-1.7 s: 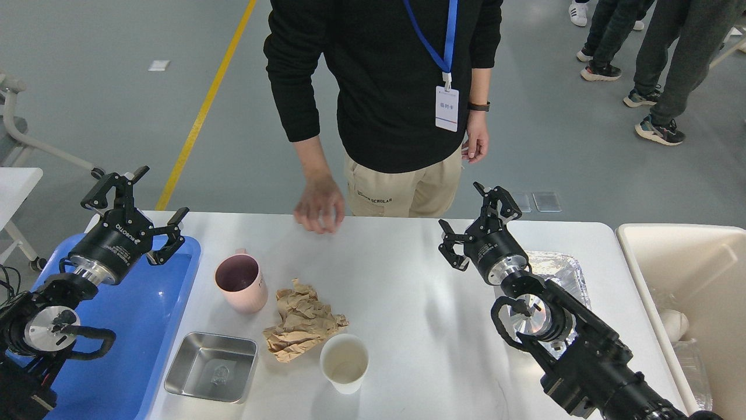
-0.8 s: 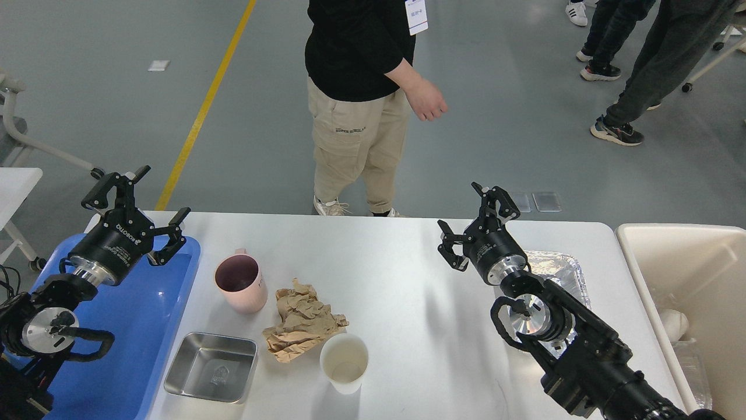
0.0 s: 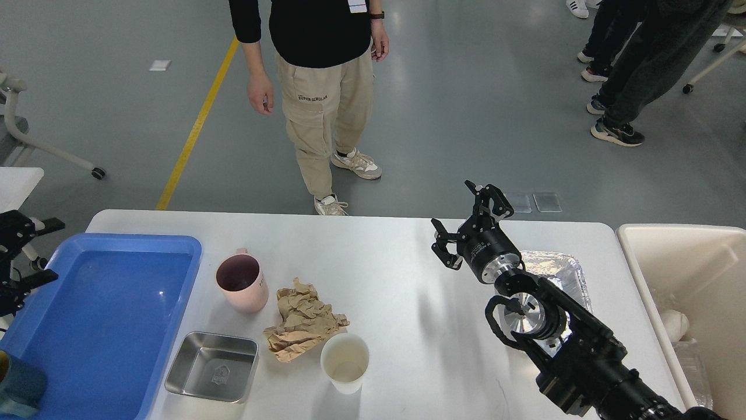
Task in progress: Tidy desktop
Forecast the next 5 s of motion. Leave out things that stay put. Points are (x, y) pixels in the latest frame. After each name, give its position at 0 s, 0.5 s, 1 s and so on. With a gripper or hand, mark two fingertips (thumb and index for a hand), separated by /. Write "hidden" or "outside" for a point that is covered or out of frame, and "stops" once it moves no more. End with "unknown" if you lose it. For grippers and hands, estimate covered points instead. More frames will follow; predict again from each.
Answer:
hand on the left: (273, 105)/(269, 116) (277, 81)/(274, 90) (269, 69)/(265, 78) (263, 72)/(261, 82) (279, 71)/(277, 80) stops
hand on the right: (373, 54)/(378, 62) (374, 50)/(378, 58) (363, 53)/(367, 60) (355, 60)/(360, 68) (367, 61)/(372, 69) stops
robot's left gripper: (54, 220)/(46, 267) outside (30, 221)/(12, 264) (104, 242)/(69, 260) (155, 259)/(121, 264) (190, 266)/(156, 258) (202, 277)/(170, 270) (214, 259)/(184, 254) (230, 264)/(212, 262) (228, 272)/(225, 271) (229, 271)/(228, 270)
robot's right gripper: (463, 179)/(433, 214) (458, 179)/(427, 214) (455, 180)/(424, 215) (447, 181)/(417, 216) (445, 183)/(416, 218) (446, 181)/(416, 217) (443, 184)/(413, 220) (442, 185)/(412, 221) (442, 189)/(412, 224) stops

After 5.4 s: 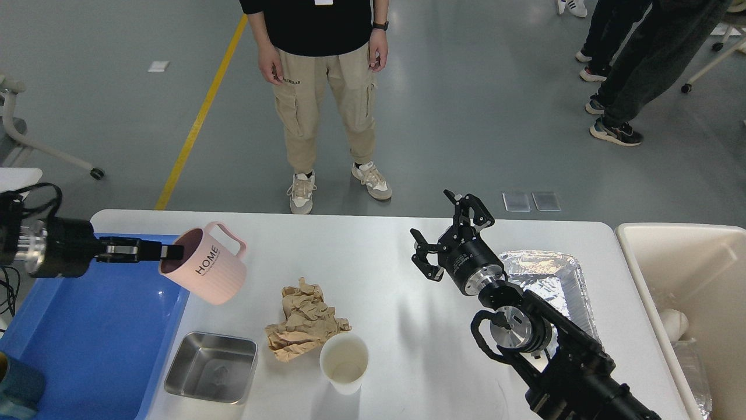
pink HOME mug: (205, 264) (121, 312) (51, 347) (53, 348) (78, 358) stops
hand on the left: (281, 76)/(279, 85) (282, 75)/(279, 83) (283, 74)/(280, 82) (285, 75)/(283, 83) (281, 63)/(276, 70) (274, 48)/(268, 55) outside outside outside outside outside
hand on the right: (369, 63)/(374, 71) (369, 62)/(374, 70) (370, 61)/(375, 69) (372, 59)/(377, 67) (374, 36)/(378, 44) (377, 10)/(379, 19) outside outside outside outside outside
robot's left gripper: (170, 250)/(168, 250) (47, 308)/(45, 308) (29, 329)/(27, 328) (33, 323)/(30, 322) (64, 339)/(48, 335) (111, 297)/(78, 302) (104, 210)/(78, 242) (211, 238)/(188, 267) (203, 290)/(169, 307) (154, 306)/(113, 317) (159, 294)/(120, 303)

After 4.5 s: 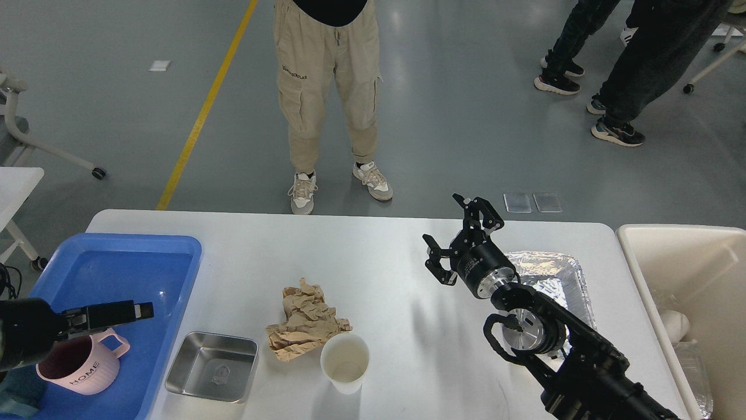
stainless steel container: (211, 366) (211, 366) (211, 366) (211, 366) (211, 366) (211, 366) (211, 366) (217, 377) (225, 388) (233, 372) (208, 314)
hand on the left: outside outside (293, 5)/(287, 11) (301, 12)/(294, 19) outside (387, 5)/(379, 12) (445, 18)/(438, 32) (464, 34)/(457, 46) (470, 55)/(466, 66) (471, 60)/(467, 71) (494, 91)/(488, 102)
robot's left gripper: (155, 306)/(114, 317) (159, 295)/(120, 303) (194, 314)/(161, 298) (194, 333)/(162, 313) (173, 359)/(139, 341) (179, 353)/(150, 339) (183, 352)/(159, 340) (183, 357)/(169, 350) (206, 368)/(203, 366) (211, 367)/(211, 367) (195, 324)/(195, 324)

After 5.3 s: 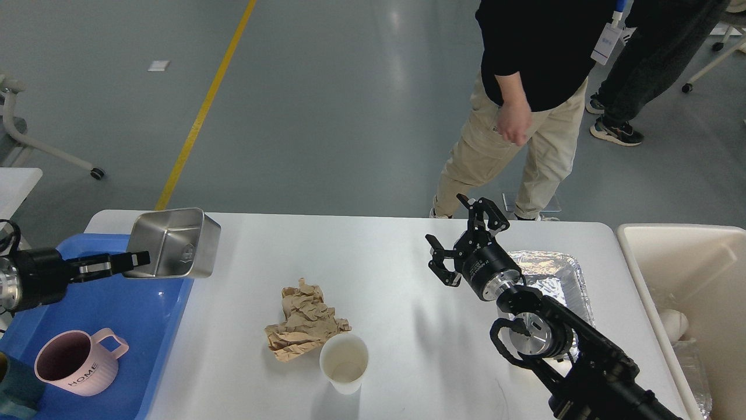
stainless steel container: (173, 244) (70, 213) (30, 245) (45, 264) (78, 270) (101, 277) (116, 290) (122, 295) stops
hand on the left: (528, 134)/(521, 145) outside (703, 112)/(698, 121) outside outside outside outside outside outside outside outside
robot's left gripper: (155, 260)/(154, 260) (47, 233)/(45, 234) outside (22, 276)/(18, 276) (38, 265)/(34, 265) (73, 273)/(68, 274) (102, 274)/(63, 279) (150, 211)/(130, 237) (122, 126)/(143, 165) (93, 135)/(136, 171) (69, 147)/(111, 183)
robot's right gripper: (456, 192)/(428, 229) (456, 192)/(428, 229) (453, 190)/(424, 228) (453, 190)/(424, 228) (453, 191)/(425, 228) (454, 190)/(426, 228) (455, 190)/(426, 228) (452, 191)/(425, 229) (462, 197)/(438, 235) (490, 192)/(466, 231) (496, 185)/(474, 224)

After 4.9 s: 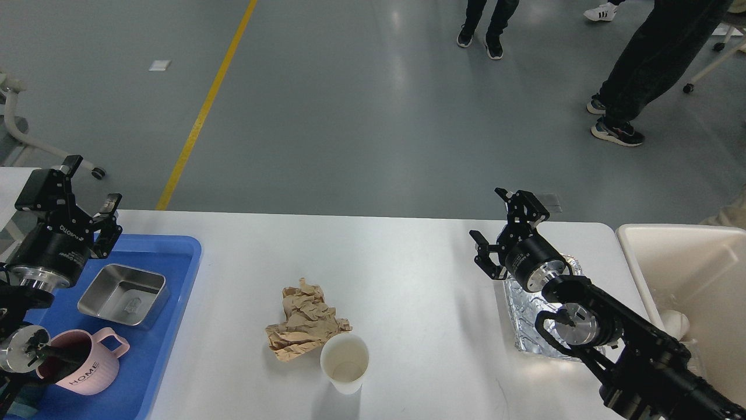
hand on the right: outside outside outside (686, 124)/(685, 134) (674, 106)/(674, 116) (660, 94)/(662, 106) (650, 123)/(648, 134) (562, 115)/(564, 128) (480, 90)/(483, 101) (411, 82)/(413, 92) (365, 59)/(369, 70)
robot's left gripper: (77, 153)/(115, 188) (98, 159)/(140, 193) (101, 158)/(142, 193) (116, 158)/(155, 193) (117, 150)/(156, 186) (119, 146)/(158, 182) (139, 151)/(173, 188) (142, 145)/(172, 183) (140, 142)/(169, 180) (136, 143)/(164, 181) (134, 143)/(162, 181)
robot's right gripper: (496, 186)/(473, 225) (525, 176)/(502, 215) (614, 150)/(579, 186) (667, 161)/(648, 208) (693, 257)/(727, 286) (690, 237)/(722, 265) (639, 277)/(658, 316) (589, 324)/(597, 373) (544, 313)/(544, 361) (545, 310)/(544, 356) (552, 329)/(552, 361)

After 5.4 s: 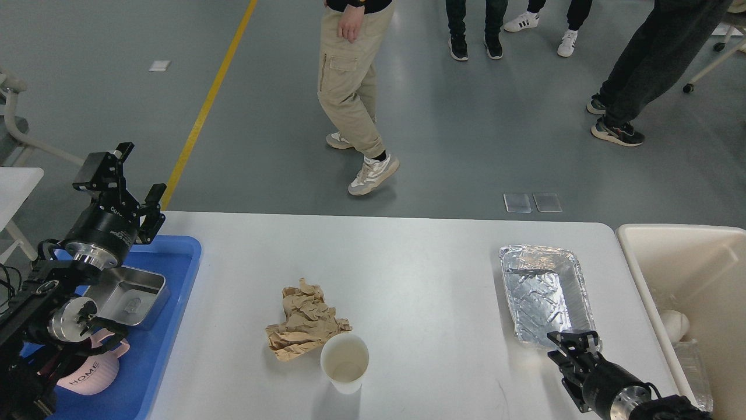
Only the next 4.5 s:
aluminium foil tray: (549, 299) (536, 298) (521, 301) (520, 308) (520, 319) (515, 331) (507, 334) stops
hand on the left: outside outside (352, 6)/(347, 14) (339, 31)/(334, 41) (338, 42)/(333, 52) (333, 38)/(329, 48) (315, 42)/(312, 51) (318, 38)/(315, 47) (319, 26)/(315, 35) (311, 16)/(308, 26)
hand on the right: (339, 29)/(344, 40) outside outside outside outside (419, 27)/(424, 36) (403, 43)/(407, 53) (409, 48)/(413, 60) (404, 51)/(407, 62) (386, 48)/(388, 58)
robot's right gripper: (549, 333)/(549, 342) (552, 343)/(552, 346) (548, 344)/(548, 345) (543, 346)/(543, 346) (566, 349)/(566, 349) (556, 362)/(556, 362) (549, 350)/(568, 385) (635, 210)/(630, 254) (680, 209)/(691, 256) outside

